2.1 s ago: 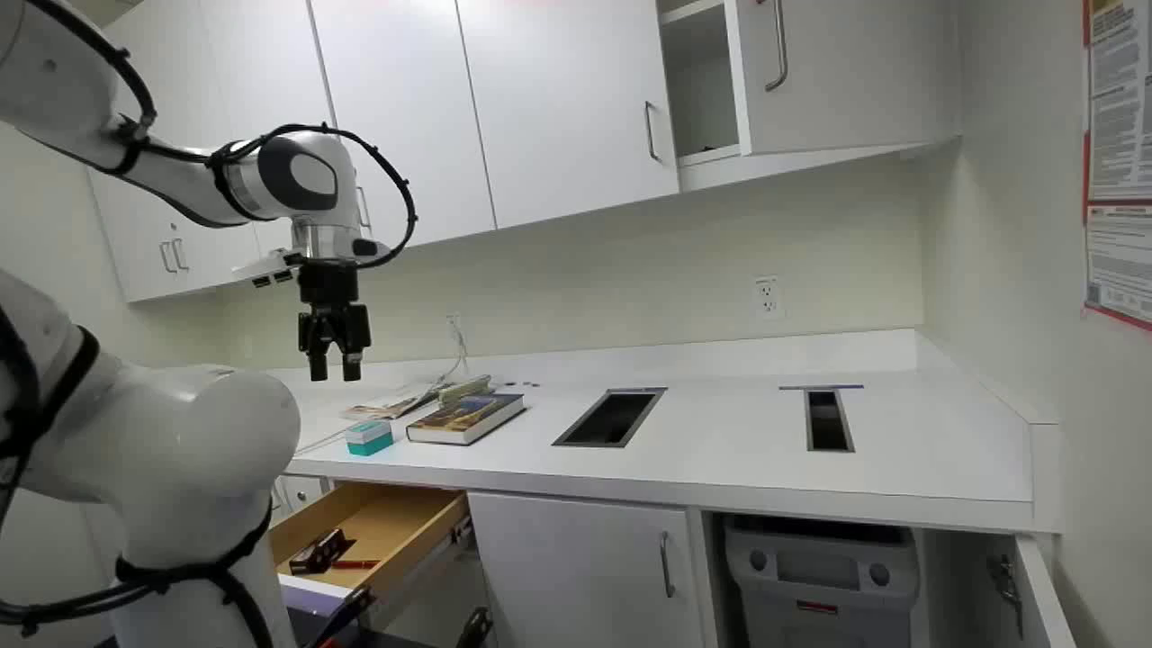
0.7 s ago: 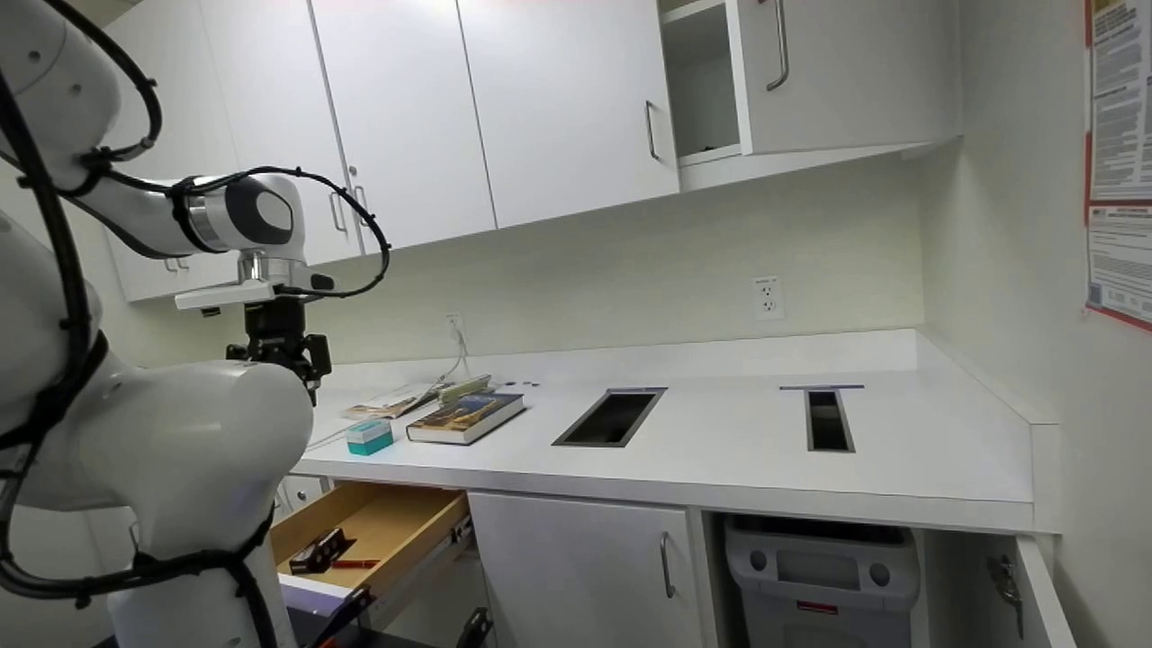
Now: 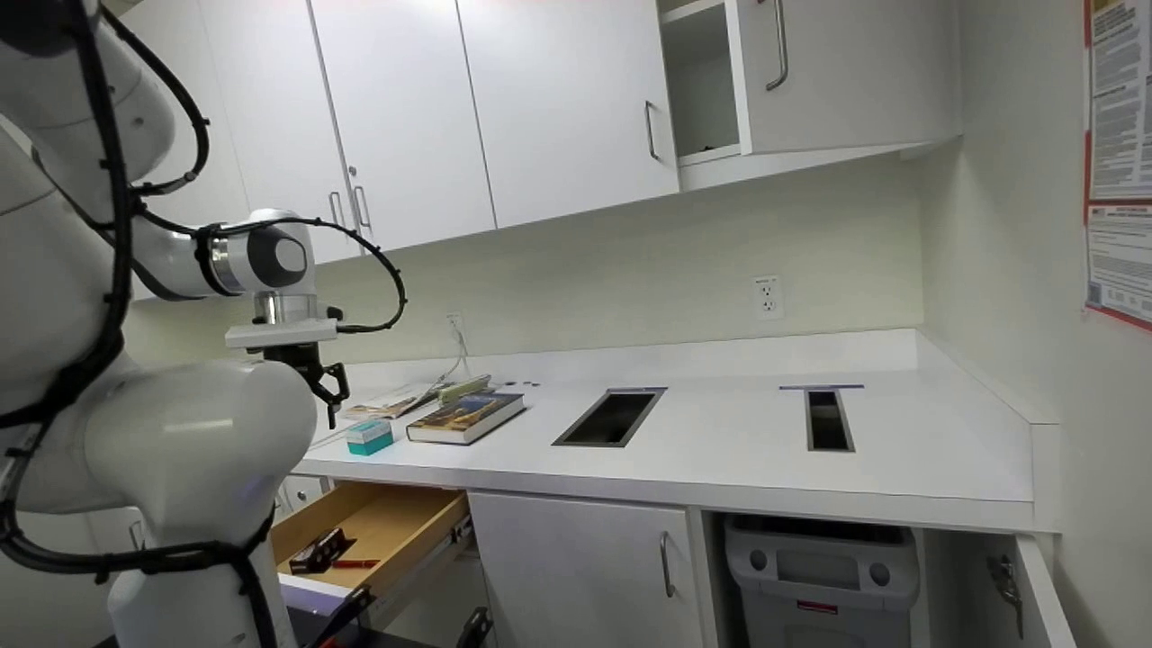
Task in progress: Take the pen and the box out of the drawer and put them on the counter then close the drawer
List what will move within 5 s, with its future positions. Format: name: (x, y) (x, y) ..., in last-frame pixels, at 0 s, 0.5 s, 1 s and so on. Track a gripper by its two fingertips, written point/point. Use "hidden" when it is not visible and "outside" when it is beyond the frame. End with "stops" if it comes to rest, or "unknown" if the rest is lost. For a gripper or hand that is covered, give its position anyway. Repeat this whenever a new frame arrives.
gripper: (331, 428)/(271, 438) (329, 453)/(269, 466) (334, 454)/(279, 470) (349, 484)/(310, 509) (365, 511)/(332, 540) (368, 517)/(337, 545) (366, 526)/(340, 556) (359, 540)/(335, 570) (361, 544)/(338, 574) (366, 544)/(342, 571) (371, 547)/(350, 569)

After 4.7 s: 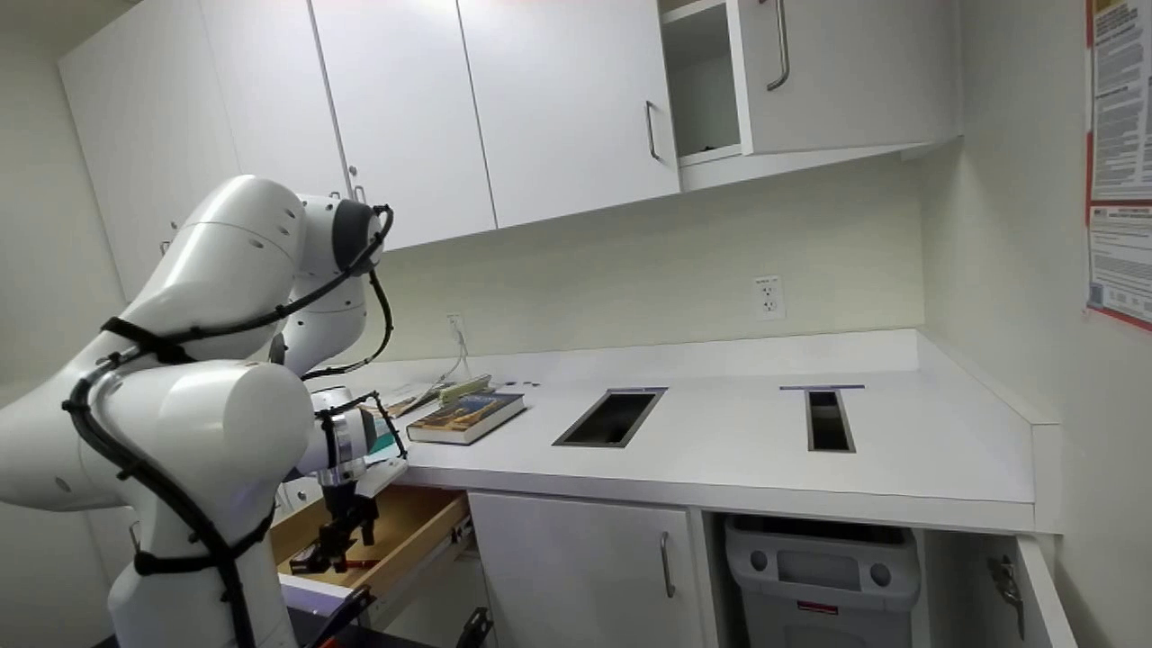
red pen: (355, 563) (356, 562) (358, 560) (364, 541) (373, 481) (389, 446) (432, 426) (483, 418) (486, 437) (478, 444) (475, 445)
gripper: (369, 544)/(345, 569) (368, 552)/(353, 568) (363, 557)/(359, 561) (361, 543)/(357, 547) (368, 482)/(363, 486) (394, 435)/(389, 439) (427, 419)/(422, 423) (488, 410)/(482, 413) (494, 428)/(489, 430) (490, 418)/(472, 423) (446, 384)/(411, 398)

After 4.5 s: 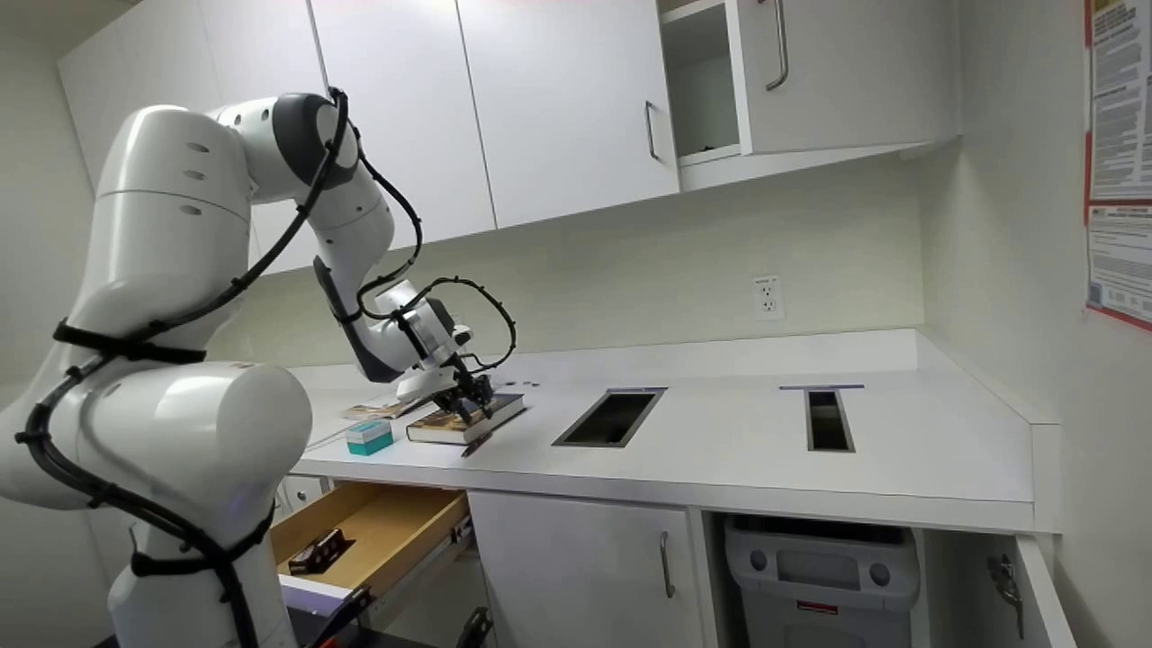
gripper: (489, 415)/(470, 421) (441, 384)/(405, 398) (368, 417)/(325, 429) (353, 429)/(307, 440) (326, 467)/(282, 472) (322, 514)/(278, 518) (311, 534)/(270, 539) (328, 537)/(291, 540) (337, 541)/(299, 544) (334, 547)/(311, 549) (332, 544)/(316, 546)

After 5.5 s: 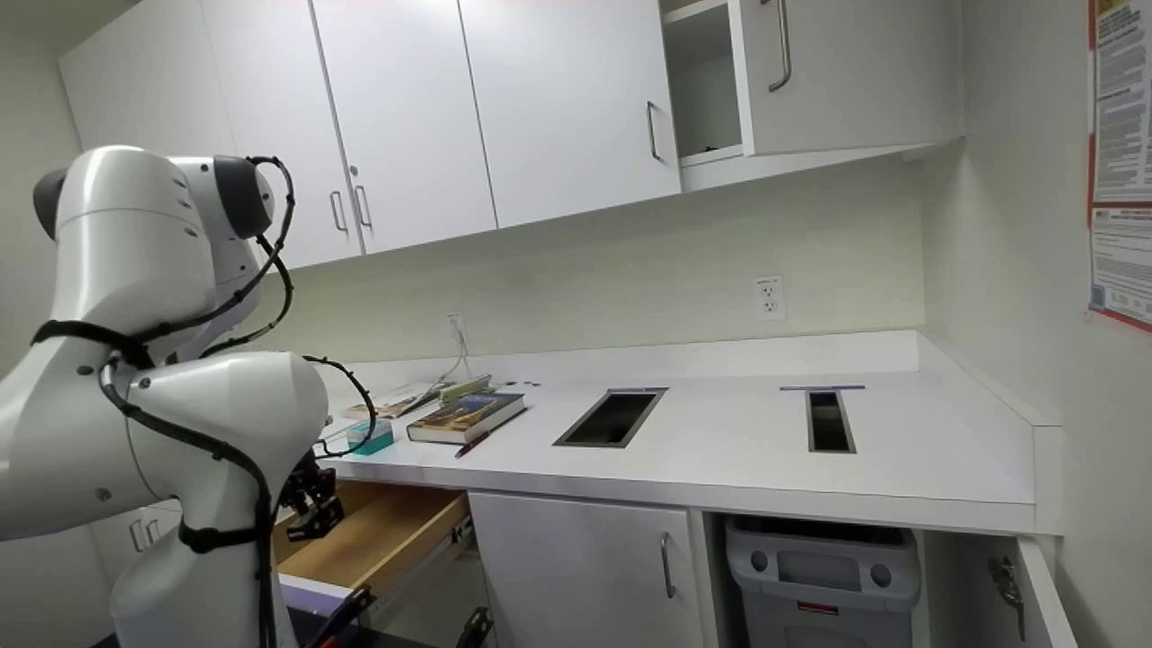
small black box: (317, 520) (322, 471) (374, 418) (385, 416) (453, 395) (505, 385) (512, 399) (517, 414) (518, 425) stops
gripper: (326, 516)/(310, 519) (330, 470)/(314, 474) (386, 414)/(371, 418) (390, 415)/(376, 419) (474, 379)/(464, 382) (506, 385)/(495, 386) (518, 396)/(505, 397) (520, 410)/(508, 411) (526, 408)/(502, 410) (497, 385)/(472, 388) (430, 386)/(403, 391)

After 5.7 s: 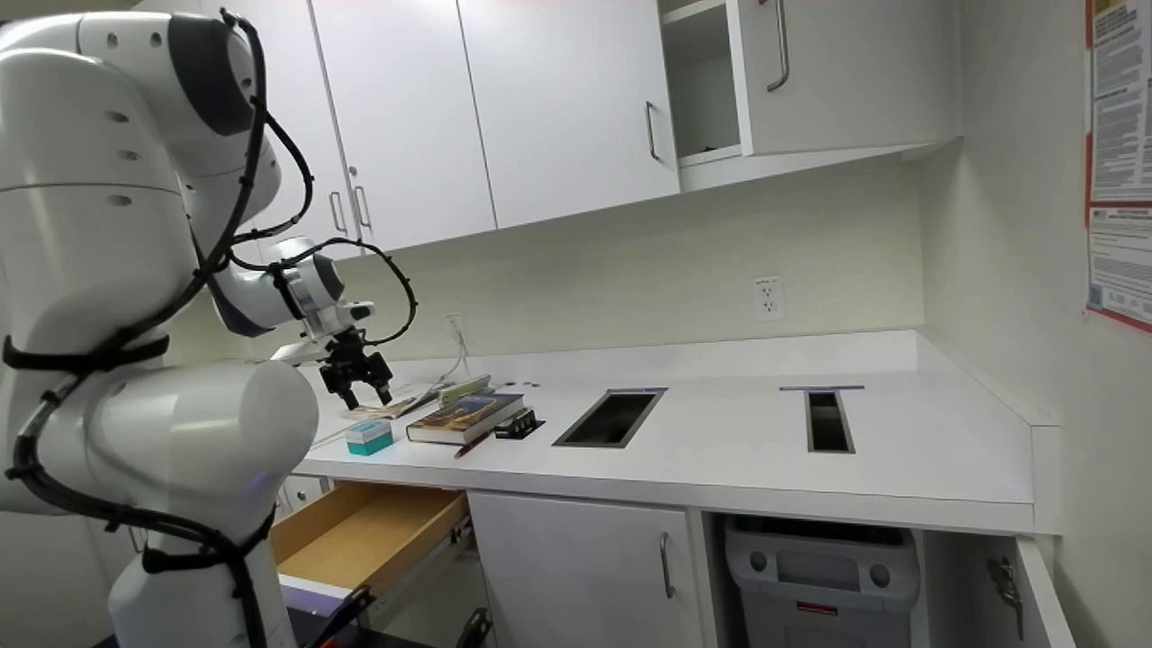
gripper: (388, 402)/(356, 407) (307, 431)/(262, 445) (244, 463)/(186, 488) (232, 468)/(173, 499) (143, 516)/(81, 571) (154, 519)/(101, 578) (165, 546)/(125, 604) (169, 606)/(155, 629) (184, 616)/(184, 616) (208, 608)/(208, 608) (267, 576)/(267, 577)

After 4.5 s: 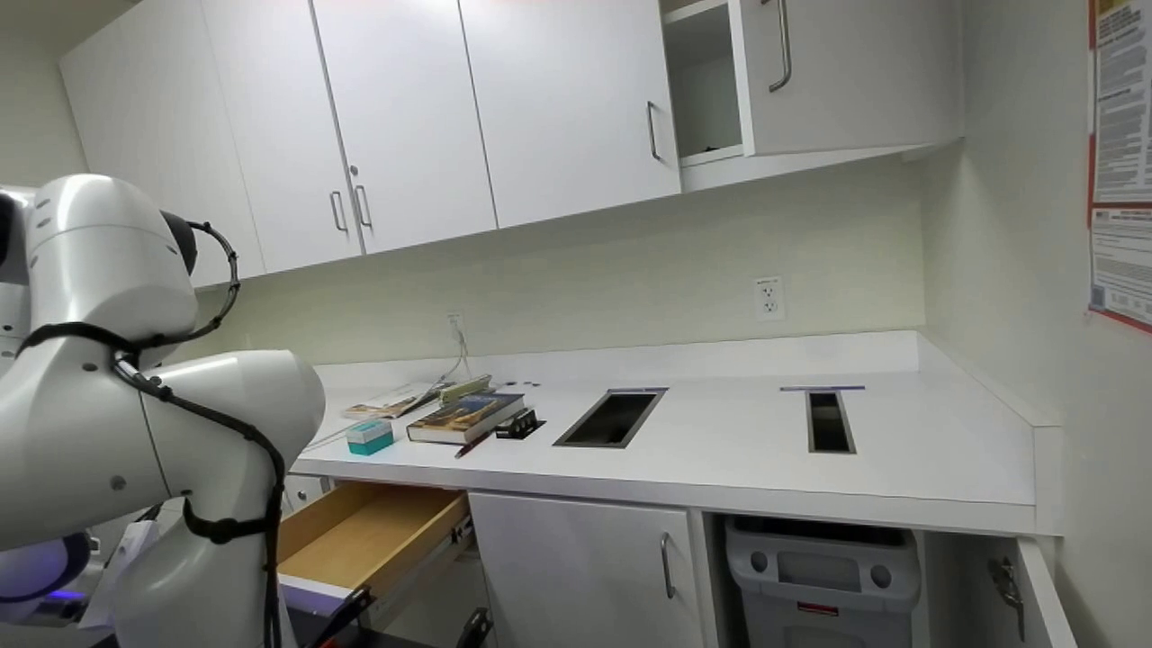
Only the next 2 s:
wooden drawer with white front: (358, 553) (368, 545) (385, 533) (394, 524) (401, 517)
gripper: (214, 606)/(214, 606) (270, 574)/(270, 574) (314, 533)/(314, 533) (351, 500)/(351, 500) (332, 487)/(332, 488)

